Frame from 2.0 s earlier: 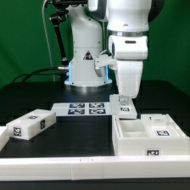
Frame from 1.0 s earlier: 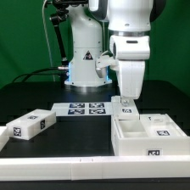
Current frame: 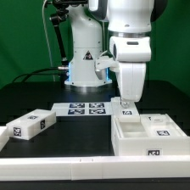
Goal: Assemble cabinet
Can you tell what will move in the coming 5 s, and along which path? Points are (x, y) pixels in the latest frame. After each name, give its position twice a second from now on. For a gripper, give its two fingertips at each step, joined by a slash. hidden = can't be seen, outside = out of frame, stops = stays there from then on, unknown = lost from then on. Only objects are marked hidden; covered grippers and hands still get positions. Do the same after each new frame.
white cabinet door: (125, 109) (125, 111) (126, 113) (129, 117) (131, 122) (132, 125) (133, 126) stops
gripper: (124, 105)/(124, 104) (125, 108)/(124, 106) (126, 109)/(125, 108) (128, 114)/(127, 113) (130, 119)/(130, 118) (132, 123)/(132, 122) (133, 124)/(132, 123) (136, 121)/(130, 111) (131, 100)/(128, 91) (135, 96)/(139, 89) (133, 97)/(139, 89)

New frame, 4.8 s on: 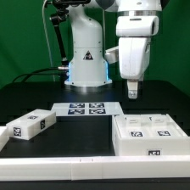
gripper: (134, 97)/(138, 89) (129, 97)/(142, 91) (126, 97)/(147, 91) (119, 101)/(152, 97) (120, 102)/(154, 98) (120, 110)/(154, 107) (120, 111)/(154, 107) (116, 125)/(152, 122) (117, 126)/(152, 122) (116, 127)/(152, 124) (120, 127)/(156, 124)

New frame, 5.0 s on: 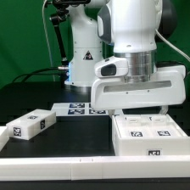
white cabinet door: (133, 126) (133, 126) (133, 126) (133, 126) (133, 125) (132, 122) (131, 118) (128, 116) (126, 115) (126, 115) (124, 115)
white cabinet body: (149, 137) (149, 137) (149, 137) (149, 137) (148, 136) (147, 133) (146, 127) (143, 123) (141, 120) (141, 119) (138, 118)
gripper: (120, 127)/(156, 124) (121, 132)/(156, 129) (121, 133)/(155, 129) (132, 132)/(142, 130) (134, 132)/(139, 131) (137, 124)/(137, 124) (136, 109)/(136, 109) (136, 109)/(136, 109) (132, 93)/(133, 93) (132, 93)/(133, 93) (131, 83)/(131, 83)

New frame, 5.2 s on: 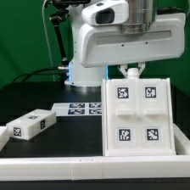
white cabinet door: (123, 115) (122, 121) (124, 131) stops
white cabinet body: (137, 118) (136, 121) (139, 125) stops
gripper: (131, 83)/(131, 83) (132, 81)/(132, 81) (133, 81)/(133, 81) (118, 83)/(146, 79) (94, 86)/(129, 85) (81, 90)/(115, 88) (59, 93)/(93, 92) (50, 96)/(84, 94) (36, 101)/(68, 102) (30, 102)/(62, 104) (22, 106)/(52, 109)

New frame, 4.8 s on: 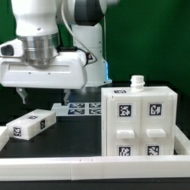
white rectangular cabinet top: (31, 124) (31, 124) (31, 124) (31, 124) (33, 124) (39, 123) (58, 109) (80, 91) (81, 86) (87, 79) (113, 64)
gripper: (29, 103)/(61, 105) (19, 107)/(49, 110) (19, 112)/(49, 115) (19, 119)/(49, 122) (25, 120)/(48, 122) (27, 120)/(48, 122) (48, 106)/(72, 106) (70, 87)/(96, 87) (70, 84)/(96, 83) (77, 74)/(103, 73) (100, 56)/(129, 54)

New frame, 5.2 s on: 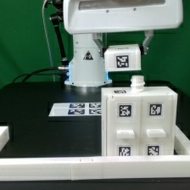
white rectangular cabinet top: (123, 58) (123, 60) (129, 63) (137, 69) (140, 70) (142, 72) (141, 73) (141, 74) (140, 75) (139, 76) (136, 77)
gripper: (108, 56)/(139, 55) (107, 58)/(138, 57) (112, 61)/(144, 60) (119, 66)/(152, 65) (120, 71)/(153, 69) (121, 72)/(154, 71) (121, 72)/(154, 71) (121, 74)/(154, 74) (121, 74)/(154, 73) (121, 74)/(154, 73) (116, 72)/(162, 70)

